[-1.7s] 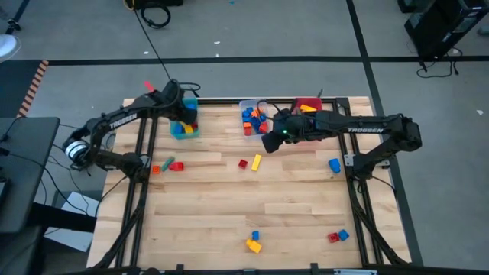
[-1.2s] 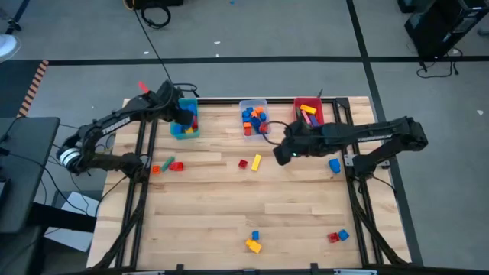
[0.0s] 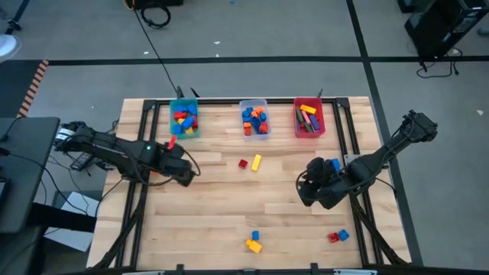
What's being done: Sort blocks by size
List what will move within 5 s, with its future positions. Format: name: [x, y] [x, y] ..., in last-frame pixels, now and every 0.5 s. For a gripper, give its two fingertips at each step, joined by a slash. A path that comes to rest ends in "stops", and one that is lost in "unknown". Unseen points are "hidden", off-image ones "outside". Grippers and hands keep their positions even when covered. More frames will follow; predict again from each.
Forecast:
small orange block: hidden [156, 170] [156, 170] [156, 170] [156, 170] [156, 170] [157, 169] [158, 169] hidden hidden [257, 112]
robot's left gripper: [177, 168]/[182, 171] [164, 165]/[169, 169] [162, 167]/[165, 172] [157, 165]/[158, 174] [160, 163]/[161, 174] [154, 165]/[155, 176] [153, 168]/[154, 175] [164, 167]/[166, 173] [221, 145]/[224, 151] [249, 117]/[252, 123] [252, 112]/[256, 120]
robot's right gripper: [297, 184]/[302, 178] [294, 183]/[299, 177] [292, 175]/[297, 169] [290, 170]/[296, 165] [289, 166]/[295, 161] [288, 164]/[295, 159] [287, 165]/[293, 160] [287, 165]/[293, 160] [285, 165]/[291, 160] [280, 164]/[286, 160] [280, 160]/[286, 158]

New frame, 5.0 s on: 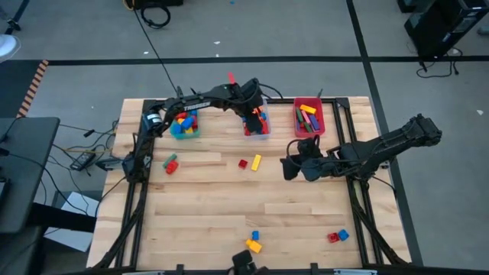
robot's left gripper: [252, 112]/[256, 120] [254, 106]/[259, 115] [269, 114]/[274, 124] [263, 143]/[269, 152] [232, 159]/[238, 169] [217, 175]/[222, 185] [217, 176]/[222, 186] [220, 176]/[225, 187] stops
robot's right gripper: [280, 160]/[286, 158] [281, 160]/[287, 157] [293, 179]/[299, 176] [302, 200]/[307, 195] [281, 210]/[285, 198] [297, 224]/[302, 210] [317, 246]/[322, 231] [332, 243]/[335, 228] [334, 248]/[335, 233] [335, 249]/[337, 237] [328, 245]/[329, 235]

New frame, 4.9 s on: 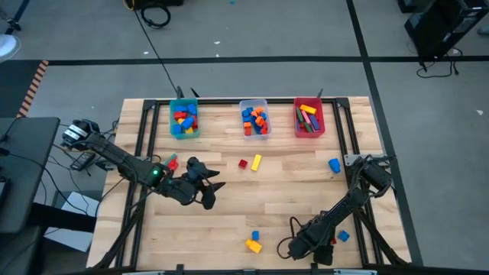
small red block: [332, 240] hidden [263, 162] hidden hidden hidden hidden [251, 130] stops
robot's left gripper: [220, 173]/[226, 183] [221, 173]/[226, 183] [227, 173]/[231, 183] [229, 162]/[233, 172] [204, 141]/[207, 150] [201, 137]/[204, 146] [200, 131]/[204, 140] [199, 127]/[204, 136] [191, 134]/[199, 142] [171, 153]/[180, 159] [169, 163]/[178, 168]
robot's right gripper: [333, 248]/[334, 237] [299, 212]/[302, 203] [267, 180]/[270, 171] [246, 152]/[250, 145] [240, 121]/[247, 116] [244, 122]/[253, 118] [249, 124]/[260, 119] [263, 136]/[272, 128] [290, 162]/[299, 156] [295, 167]/[303, 162] [294, 167]/[302, 162]

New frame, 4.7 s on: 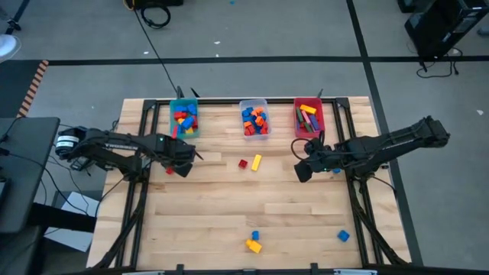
long red block: [172, 167] [172, 167] [172, 167] [173, 168] [177, 172] [177, 173] [177, 173] hidden hidden [181, 115] [181, 115]
robot's left gripper: [168, 160]/[177, 165] [172, 163]/[181, 167] [171, 161]/[180, 166] [169, 162]/[178, 168] [176, 167]/[184, 172] [174, 167]/[183, 173] [179, 170]/[183, 174] [200, 138]/[205, 142] [183, 111]/[189, 115] stops
robot's right gripper: [294, 167]/[302, 162] [294, 167]/[302, 162] [293, 167]/[301, 161] [293, 167]/[301, 161] [292, 167]/[300, 161] [291, 166]/[299, 161] [291, 166]/[299, 160] [288, 164]/[296, 159] [286, 160]/[294, 156] stops

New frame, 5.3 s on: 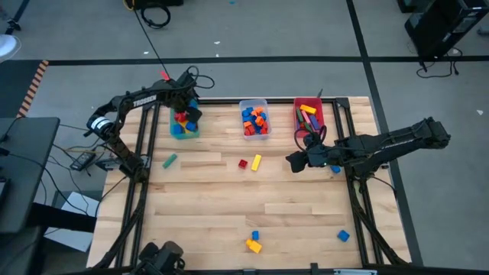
robot's left gripper: [182, 109]/[191, 115] [191, 107]/[200, 114] [204, 140]/[212, 149] [205, 169]/[211, 180] [199, 190]/[202, 203] [199, 191]/[202, 204] [199, 191]/[202, 204] [199, 191]/[202, 204] [200, 191]/[203, 205] [201, 191]/[204, 204] [204, 187]/[208, 200]
robot's right gripper: [286, 158]/[294, 156] [285, 157]/[293, 153] [272, 174]/[277, 164] [264, 213]/[273, 203] [260, 228]/[272, 223] [254, 235]/[266, 231] [253, 234]/[265, 229] [248, 234]/[260, 229] [250, 236]/[261, 232] [247, 225]/[252, 222] [235, 159]/[238, 156]

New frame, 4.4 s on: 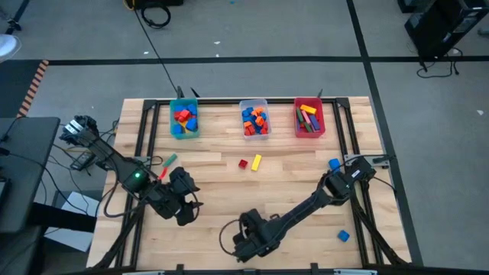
robot's left gripper: [200, 190]/[203, 204] [203, 190]/[207, 203] [206, 177]/[212, 188] [207, 170]/[214, 180] [207, 169]/[215, 180] [200, 164]/[210, 171] [170, 153]/[181, 159] [166, 156]/[176, 162] [168, 162]/[173, 165] [204, 154]/[206, 155] [234, 142]/[235, 143]
robot's right gripper: [252, 232]/[257, 229] [235, 173]/[238, 169] [241, 125]/[244, 122] [252, 121]/[258, 116] [251, 123]/[257, 116] [261, 121]/[267, 114] [278, 145]/[285, 138] [281, 156]/[287, 149] [281, 164]/[286, 157] [296, 148]/[301, 142] [277, 148]/[278, 143]

